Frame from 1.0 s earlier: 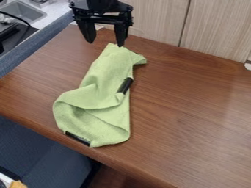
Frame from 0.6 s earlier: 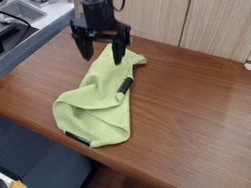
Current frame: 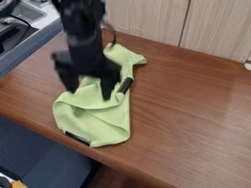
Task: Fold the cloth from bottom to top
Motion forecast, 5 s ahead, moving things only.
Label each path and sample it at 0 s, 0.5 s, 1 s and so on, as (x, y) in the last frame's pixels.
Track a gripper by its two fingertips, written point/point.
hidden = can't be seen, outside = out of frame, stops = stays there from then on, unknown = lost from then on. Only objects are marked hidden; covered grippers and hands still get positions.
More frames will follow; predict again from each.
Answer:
light green cloth: (101, 99) (101, 99) (100, 100) (101, 99) (103, 94) (108, 82) (113, 70) (116, 60) (116, 62) (116, 62) (112, 63)
black robot gripper: (73, 93)/(106, 100) (64, 131)/(98, 138) (64, 142)/(95, 149) (77, 143)/(94, 146) (87, 131)/(95, 131) (98, 98)/(105, 98) (108, 66)/(115, 65) (117, 50)/(123, 48) (114, 64)/(121, 63) (113, 65)/(121, 65) (103, 58)/(121, 60)

